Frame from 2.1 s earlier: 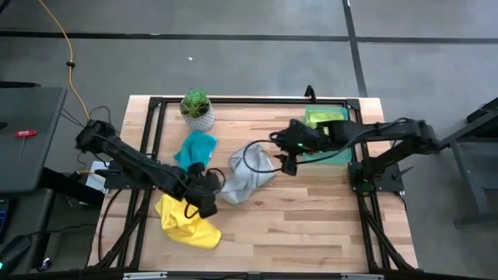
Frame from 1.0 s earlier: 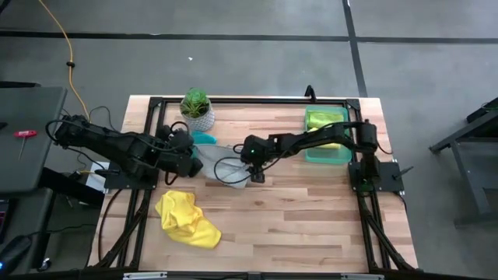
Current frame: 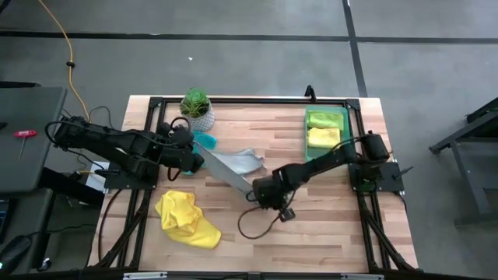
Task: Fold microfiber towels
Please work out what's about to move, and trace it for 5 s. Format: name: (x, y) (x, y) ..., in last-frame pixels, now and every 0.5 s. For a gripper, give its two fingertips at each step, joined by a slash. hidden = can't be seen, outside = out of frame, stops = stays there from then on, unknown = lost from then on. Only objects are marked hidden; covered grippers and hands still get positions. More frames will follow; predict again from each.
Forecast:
light gray microfiber towel: (231, 166) (236, 171) (236, 171) (236, 171) (236, 172) (236, 172) (236, 172) (236, 162) (235, 132) (246, 110) (248, 140)
robot's left gripper: (194, 141)/(194, 141) (194, 138)/(194, 138) (196, 136)/(196, 136) (196, 136)/(196, 136) (196, 137)/(196, 137) (196, 137)/(196, 137) (196, 137)/(196, 137) (197, 135)/(197, 135) (192, 85)/(192, 85) (208, 71)/(208, 71) (212, 145)/(212, 145)
robot's right gripper: (273, 208)/(272, 207) (309, 203)/(307, 201) (285, 191)/(285, 188) (270, 188)/(275, 183) (264, 188)/(270, 182) (269, 188)/(276, 183) (270, 187)/(273, 184) (273, 181)/(273, 180) (288, 135)/(288, 135) (296, 106)/(296, 106) (298, 149)/(298, 149)

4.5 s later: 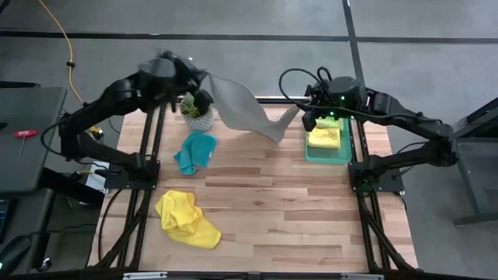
light gray microfiber towel: (246, 110) (248, 140) (250, 166) (254, 172) (256, 124) (254, 131) (255, 171) (256, 198) (256, 197) (257, 189) (257, 186)
robot's left gripper: (208, 71)/(208, 71) (212, 145)/(212, 145) (199, 215)/(199, 215) (211, 182)/(211, 182) (211, 89)/(211, 89) (207, 138)/(207, 138) (207, 215)/(207, 215) (195, 246)/(195, 246) (207, 214)/(207, 214) (210, 176)/(210, 176) (209, 164)/(209, 164)
robot's right gripper: (296, 106)/(296, 106) (298, 149)/(298, 149) (292, 206)/(292, 206) (295, 184)/(295, 184) (309, 100)/(309, 100) (301, 141)/(301, 141) (294, 204)/(294, 204) (310, 234)/(310, 234) (300, 208)/(300, 208) (297, 175)/(297, 175) (301, 166)/(301, 166)

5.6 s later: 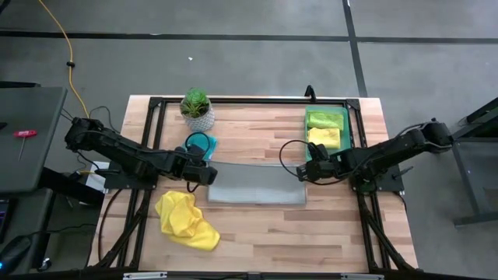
robot's left gripper: (205, 161)/(205, 161) (201, 159)/(203, 161) (207, 175)/(211, 182) (210, 197)/(210, 206) (209, 198)/(208, 206) (208, 198)/(208, 206) (208, 199)/(207, 206) (206, 205)/(206, 205) (201, 202)/(201, 202) (208, 184)/(208, 184) (211, 180)/(211, 180)
robot's right gripper: (304, 166)/(304, 166) (301, 166)/(306, 164) (294, 177)/(300, 170) (294, 196)/(297, 186) (295, 199)/(296, 188) (301, 210)/(299, 198) (303, 209)/(303, 202) (302, 209)/(302, 208) (301, 211)/(301, 211) (304, 190)/(304, 190) (303, 183)/(303, 183)

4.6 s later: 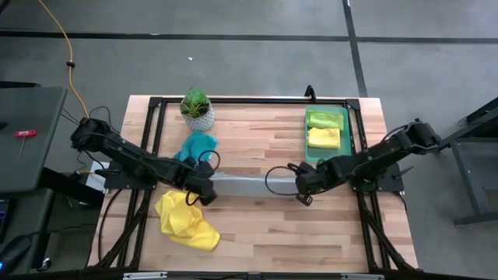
light gray microfiber towel: (254, 186) (254, 186) (254, 186) (255, 186) (256, 185) (258, 185) (261, 185) (264, 184) (279, 182) (282, 181) (273, 182)
robot's left gripper: (208, 181)/(208, 181) (210, 180)/(210, 180) (208, 178)/(208, 179) (206, 169)/(210, 175) (203, 169)/(207, 178) (205, 175)/(209, 182) (205, 171)/(210, 177) (205, 171)/(210, 177) (217, 168)/(222, 174) (235, 186)/(235, 186) (242, 186)/(242, 186)
robot's right gripper: (305, 186)/(305, 186) (304, 183)/(304, 183) (302, 183)/(303, 182) (302, 181)/(309, 172) (313, 187)/(319, 178) (303, 187)/(311, 187) (293, 187)/(301, 187) (301, 184)/(301, 184) (326, 175)/(326, 175) (315, 175)/(315, 175) (283, 183)/(283, 183)

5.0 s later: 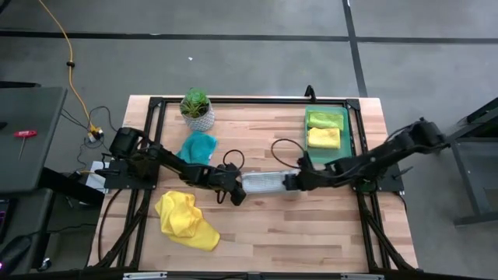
light gray microfiber towel: (273, 182) (264, 183) (263, 183) (261, 183) (260, 184) (260, 184) (260, 181) stops
robot's left gripper: (242, 186)/(242, 186) (242, 186)/(242, 186) (242, 186)/(242, 186) (239, 186)/(239, 186) (239, 173)/(239, 173) (249, 183)/(249, 183) (247, 183)/(247, 183) (246, 176)/(246, 176) (233, 167)/(233, 167) stops
robot's right gripper: (283, 183)/(283, 183) (256, 183)/(256, 183) (250, 183)/(251, 183) (250, 181)/(257, 179) (275, 177)/(282, 171) (276, 180)/(276, 180) (282, 183)/(282, 182) (288, 175)/(288, 175) (290, 184)/(297, 183) (281, 182)/(291, 183) (273, 180)/(282, 183)

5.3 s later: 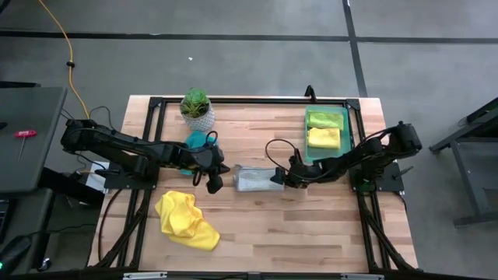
light gray microfiber towel: (260, 179) (262, 179) (276, 160) (289, 142) (301, 127) (312, 115) (318, 115) (324, 117) (328, 119) stops
robot's left gripper: (229, 170)/(229, 170) (230, 161)/(230, 161) (209, 134)/(209, 134) (212, 135)/(212, 135) (214, 137)/(214, 137) (214, 137)/(214, 137) (214, 137)/(214, 137) (214, 137)/(214, 137) (215, 141)/(215, 141) stops
robot's right gripper: (272, 181)/(281, 183) (280, 181)/(281, 181) (287, 174)/(288, 174) (299, 136)/(299, 136) (313, 114)/(313, 114) (331, 110)/(331, 110) (338, 112)/(338, 112) (343, 117)/(343, 117) (344, 120)/(344, 120) (347, 121)/(353, 121) (335, 114)/(343, 115)

